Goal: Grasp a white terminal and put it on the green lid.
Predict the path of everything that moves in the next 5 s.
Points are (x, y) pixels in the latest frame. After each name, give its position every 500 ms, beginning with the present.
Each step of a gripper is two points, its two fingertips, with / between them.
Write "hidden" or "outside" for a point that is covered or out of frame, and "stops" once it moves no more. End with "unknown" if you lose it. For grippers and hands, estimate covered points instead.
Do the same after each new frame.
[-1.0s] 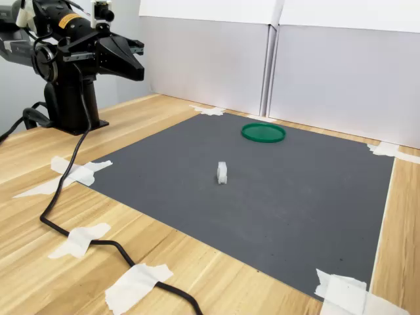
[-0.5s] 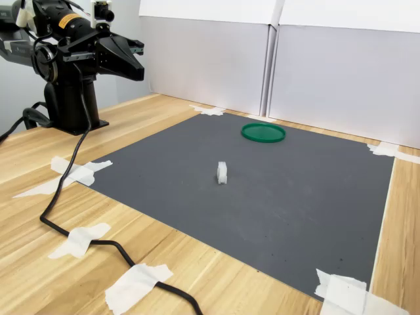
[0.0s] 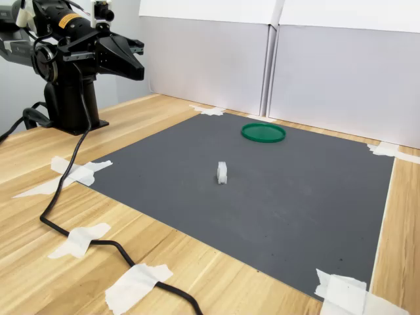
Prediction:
black robot gripper: (140, 75)/(143, 73) (138, 69)/(142, 68) (147, 69)/(152, 67) (164, 63)/(169, 61) (184, 84)/(192, 81) (198, 123)/(214, 113) (209, 158)/(226, 142) (212, 166)/(229, 149) (215, 162)/(230, 147) (215, 172)/(229, 156) (216, 179)/(227, 164)

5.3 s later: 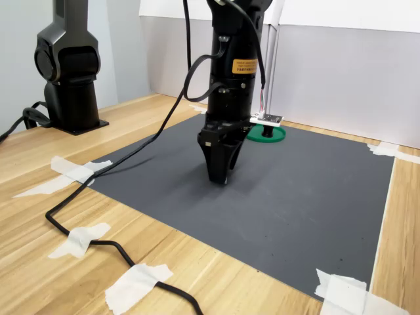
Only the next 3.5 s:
white terminal: (222, 173) (236, 156) (254, 136) (265, 127) stops
black robot gripper: (218, 182)/(226, 169) (232, 161)/(237, 154) (253, 141)/(255, 136) (265, 132)/(265, 127) (263, 116)/(263, 111) (228, 96)/(230, 91) (157, 81)/(162, 77) (132, 78)/(136, 77)

